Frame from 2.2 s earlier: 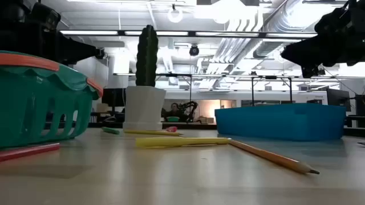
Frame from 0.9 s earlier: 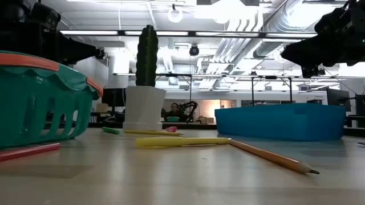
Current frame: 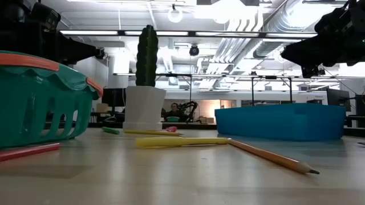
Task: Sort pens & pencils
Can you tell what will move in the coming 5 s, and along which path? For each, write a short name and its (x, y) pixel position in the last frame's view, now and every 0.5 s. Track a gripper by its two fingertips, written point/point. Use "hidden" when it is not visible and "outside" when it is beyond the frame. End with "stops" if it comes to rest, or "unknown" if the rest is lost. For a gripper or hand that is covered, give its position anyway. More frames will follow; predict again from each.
robot's left gripper: (99, 40)/(96, 37) (99, 40)/(95, 37) (99, 32)/(96, 21) outside outside outside outside outside outside outside outside
robot's right gripper: (285, 51)/(281, 57) (285, 51)/(281, 57) (285, 48)/(281, 55) (285, 21)/(281, 31) (282, 25)/(280, 35) (280, 36)/(278, 45) (291, 13)/(288, 23) outside outside outside outside/(227, 4)

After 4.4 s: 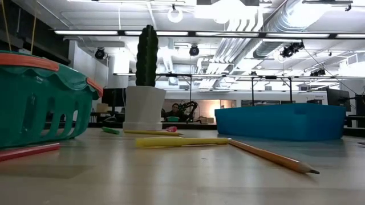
robot's left gripper: outside outside outside (101, 1)/outside (87, 4)/outside (88, 6)/outside (79, 9)/outside (78, 9)/outside (76, 8)/outside stops
robot's right gripper: outside outside outside/(253, 10) outside/(348, 11) outside outside outside outside outside outside outside

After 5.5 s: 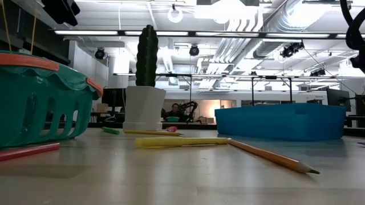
black pen: (363, 143) (363, 143) (363, 143) (363, 143) (363, 143) (363, 143) (363, 143) (363, 143) (363, 143) (363, 143) (362, 133)

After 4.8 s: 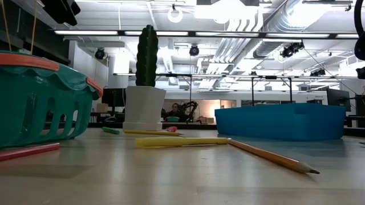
black pen: (363, 143) (360, 118) (357, 92) (318, 71) (282, 67) (270, 76) (268, 90) hidden hidden hidden hidden
robot's left gripper: (75, 9)/outside (75, 9)/outside (75, 9)/outside (76, 10)/outside (76, 10)/outside (77, 10)/outside (78, 11)/outside (78, 11)/outside (78, 11)/outside (77, 11)/outside (83, 3)/outside
robot's right gripper: outside outside outside (312, 69)/(313, 69) (278, 68)/(280, 68) (267, 79)/(268, 79) (269, 91)/(270, 91) (268, 99)/(273, 99) (265, 96)/(270, 97) (211, 32)/(217, 40) outside

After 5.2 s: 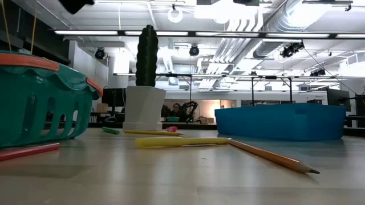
robot's left gripper: outside outside outside (117, 9)/outside (142, 48)/(136, 42) (143, 88)/(138, 84) (165, 83)/(160, 83) (160, 103)/(153, 102) (160, 111)/(151, 111) (161, 114)/(151, 115) (158, 120)/(149, 120)
robot's right gripper: outside outside (198, 4)/(202, 16) (183, 29)/(187, 37) (181, 22)/(184, 30) (184, 26)/(187, 34) (188, 31)/(191, 38) (203, 33)/(207, 39) (218, 25)/(222, 30) (221, 27)/(224, 31) (221, 27)/(225, 32)

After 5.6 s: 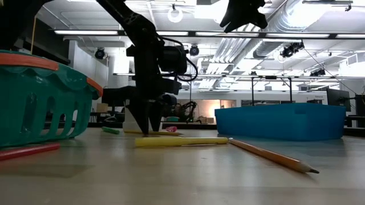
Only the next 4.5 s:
yellow pencil: (153, 133) (153, 133) (152, 133) (152, 133) (150, 133) (154, 127) (168, 105) (182, 72) (195, 39) (197, 17)
robot's left gripper: (156, 123)/(146, 123) (154, 123)/(144, 123) (154, 123)/(145, 123) (151, 123)/(149, 123) (148, 123)/(147, 123) (153, 118)/(152, 118) (166, 101)/(165, 101) (180, 73)/(180, 72) (198, 25)/(197, 25) outside
robot's right gripper: (222, 28)/(225, 32) (222, 28)/(225, 32) (222, 28)/(225, 33) (222, 28)/(225, 33) (222, 28)/(225, 33) (222, 29)/(225, 33) (231, 20)/(234, 24) (243, 9)/(247, 14) (241, 5)/(244, 10) outside/(237, 0)

